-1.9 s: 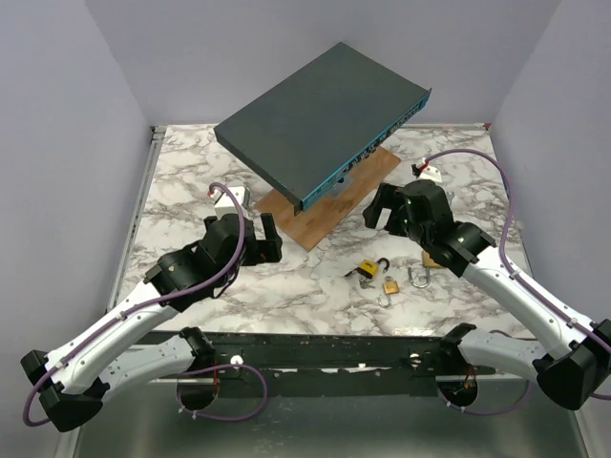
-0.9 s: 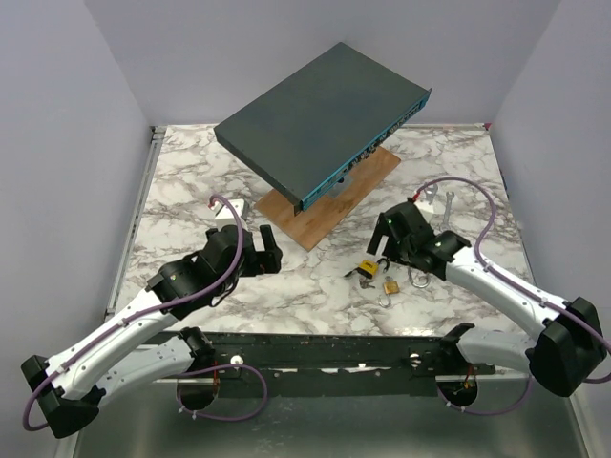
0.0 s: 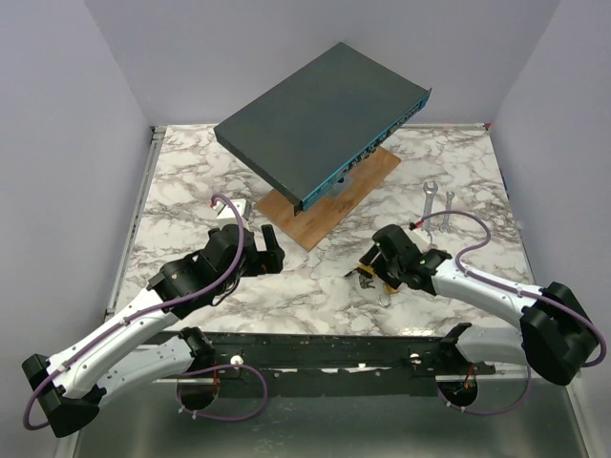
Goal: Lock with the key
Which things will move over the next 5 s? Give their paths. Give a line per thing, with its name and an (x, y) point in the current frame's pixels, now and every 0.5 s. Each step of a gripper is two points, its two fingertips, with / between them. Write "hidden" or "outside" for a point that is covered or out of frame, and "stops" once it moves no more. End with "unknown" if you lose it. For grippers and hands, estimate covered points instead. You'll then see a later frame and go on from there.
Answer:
yellow padlock: (369, 268) (368, 267) (362, 261) (354, 263) (333, 254) (327, 253) (329, 256) (330, 258) (328, 252) (325, 238) (326, 230)
small keys on a ring: (366, 283) (366, 283) (359, 279) (352, 274) (338, 272) (334, 273) (335, 278) (337, 280) (337, 273) (336, 256) (339, 253)
robot's left gripper: (247, 254)/(283, 253) (247, 254)/(283, 253) (250, 256)/(285, 254) (267, 270)/(299, 268) (292, 270)/(315, 271) (310, 266)/(324, 270) (318, 261)/(327, 264) (324, 260)/(328, 261) (323, 256)/(326, 257) (318, 239)/(320, 239) (319, 229)/(321, 229)
robot's right gripper: (363, 259)/(380, 274) (365, 263)/(378, 274) (362, 258)/(368, 263) (354, 260)/(360, 262) (336, 252)/(340, 252) (332, 249)/(334, 248) (332, 254)/(334, 253) (332, 256)/(334, 254) (330, 250)/(334, 243) (330, 241)/(332, 235) (328, 233)/(329, 228)

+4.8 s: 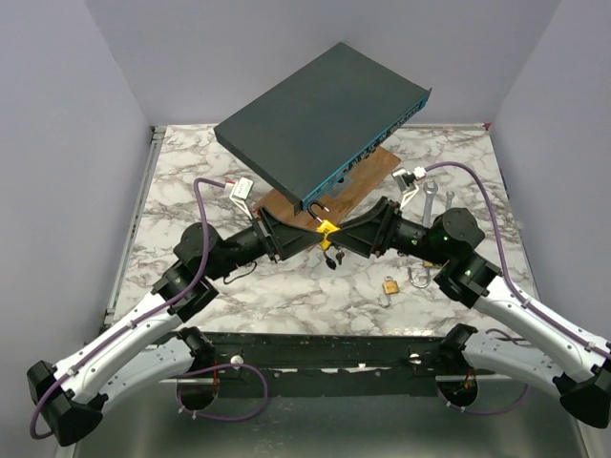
yellow padlock: (326, 231) (327, 229) (331, 236) (337, 257) (340, 276) (339, 281) (339, 281) (338, 280) (340, 276) (339, 269) (341, 267)
small keys on a ring: (339, 254) (340, 251) (340, 249) hidden (360, 295) (359, 297) hidden hidden hidden (359, 283) hidden
robot's left gripper: (319, 233)/(321, 232) (320, 228)/(322, 228) (314, 230)/(319, 231) (263, 218)/(283, 252) (291, 235)/(305, 280) (314, 244)/(324, 275) (320, 256)/(326, 276) (321, 270)/(323, 278) (321, 282)/(323, 294) (315, 267)/(321, 293) (310, 243)/(318, 270)
robot's right gripper: (328, 235)/(329, 230) (324, 234)/(325, 231) (325, 235)/(326, 232) (337, 261)/(337, 254) (343, 284)/(341, 277) (342, 288)/(340, 281) (341, 286)/(340, 280) (342, 281)/(341, 273) (342, 277)/(341, 268) (342, 274)/(342, 265) (346, 273)/(345, 264)

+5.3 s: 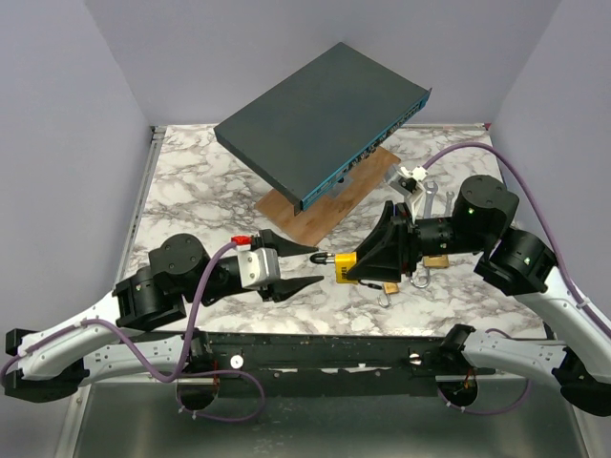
yellow padlock: (343, 266) (343, 270) (346, 273) (345, 267) (344, 264) (343, 260) (333, 264) (326, 264) (316, 265) (313, 268) (311, 271)
small keys on a ring: hidden (364, 287) hidden hidden hidden hidden hidden hidden (337, 264) stops
robot's left gripper: (320, 253)/(324, 276) (326, 268)/(327, 276) (328, 277)/(328, 278) (327, 272)/(327, 274) (327, 271)/(327, 272) (327, 267)/(328, 269) (326, 270)/(327, 271) (318, 270)/(319, 271) (309, 268)/(309, 270) (303, 275)/(303, 276) (302, 276)/(302, 277)
robot's right gripper: (347, 272)/(345, 263) (346, 272)/(345, 263) (349, 275)/(347, 264) (348, 269)/(346, 257) (345, 266)/(343, 254) (342, 263)/(339, 252) (330, 268)/(327, 256) (324, 267)/(323, 251) (339, 267)/(342, 235) (330, 270)/(330, 248) (332, 263)/(332, 260)

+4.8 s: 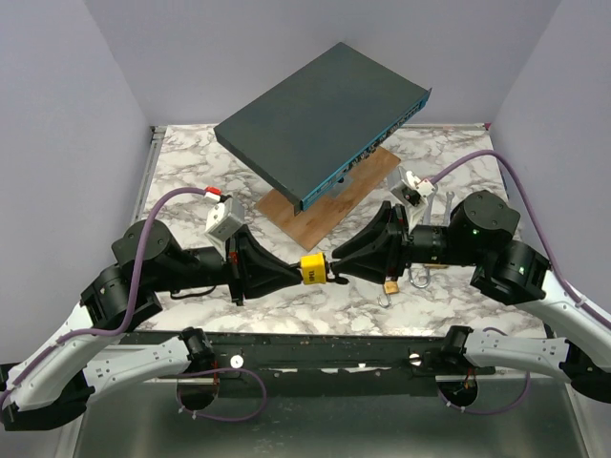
yellow padlock: (312, 269) (308, 273) (304, 277) (295, 268) (280, 259) (275, 258) (271, 264) stops
small keys on a ring: (333, 269) (341, 263) (348, 257) (347, 255) (334, 249) (315, 246) (299, 246) (289, 249) (281, 251) stops
robot's left gripper: (302, 276)/(303, 277) (301, 276)/(301, 277) (294, 282)/(295, 284) (292, 275)/(293, 276) (273, 264)/(274, 263) (272, 263)/(273, 262) (255, 273)/(267, 262) (236, 260)/(258, 244) (241, 258)/(267, 247) (242, 254)/(270, 246) (245, 253)/(273, 250)
robot's right gripper: (331, 265)/(331, 255) (335, 263)/(335, 263) (352, 256)/(353, 256) (352, 254)/(352, 254) (338, 253)/(338, 253) (319, 247)/(319, 247) (302, 247)/(302, 247) (289, 247)/(289, 247) (284, 254)/(288, 254) (295, 242)/(309, 244) (362, 259)/(383, 266)

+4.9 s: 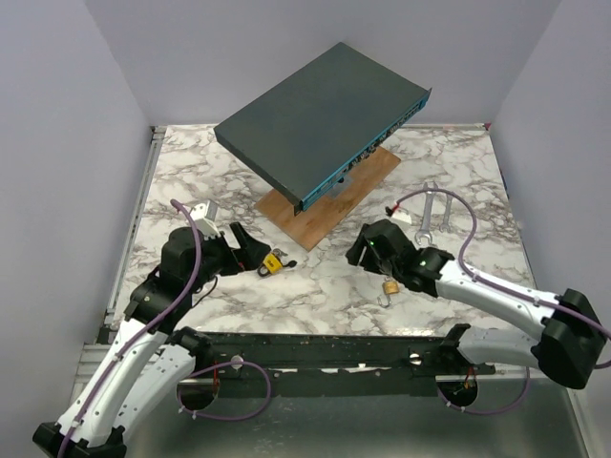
large brass padlock: hidden hidden (429, 264) (422, 260) (413, 255) (402, 252) (397, 255) stops
robot's left gripper: (242, 251)/(269, 247) (253, 257)/(280, 256) (261, 260)/(288, 262) (271, 263)/(298, 267) (306, 263)/(333, 276) (349, 254)/(371, 276) (371, 256)/(391, 280) (367, 256)/(388, 267) (364, 280)/(383, 274) (376, 268)/(390, 260) (377, 275)/(386, 268)
robot's right gripper: (348, 253)/(368, 259) (409, 258)/(425, 271) (422, 276)/(429, 283) (424, 283)/(424, 283) (421, 269)/(421, 269) (407, 261)/(407, 261) (399, 264)/(406, 269) (393, 269)/(401, 275) (396, 271)/(397, 271) stops

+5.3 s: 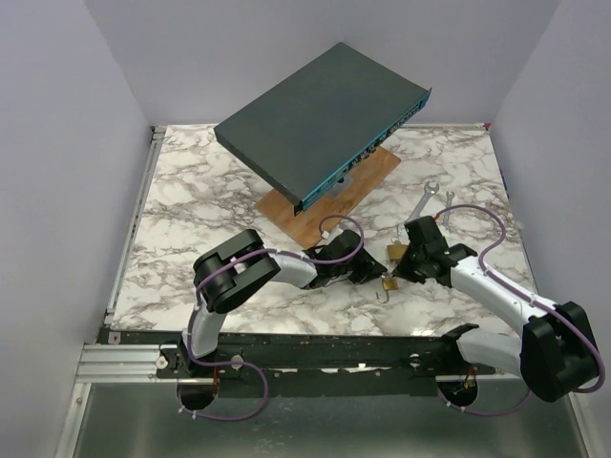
large brass padlock: (395, 257) (389, 261) (374, 261) (358, 262) (363, 275) (362, 276) (361, 266) (367, 241) (371, 228) (373, 223) (373, 217)
robot's left gripper: (381, 271)/(384, 268) (378, 270)/(378, 270) (365, 263)/(366, 263) (353, 266)/(353, 267) (355, 278)/(356, 279) (357, 280)/(358, 281) (358, 276)/(362, 279) (345, 262)/(354, 274) (347, 248)/(361, 264) (356, 247)/(362, 252) (358, 243)/(358, 244)
robot's right gripper: (395, 273)/(396, 273) (389, 264)/(405, 273) (387, 236)/(407, 246) (369, 243)/(390, 254) (358, 262)/(376, 278) (359, 269)/(365, 276) (362, 261)/(365, 263) (371, 229)/(373, 231) (374, 220)/(376, 222) (379, 217)/(381, 219) (379, 209)/(380, 209)

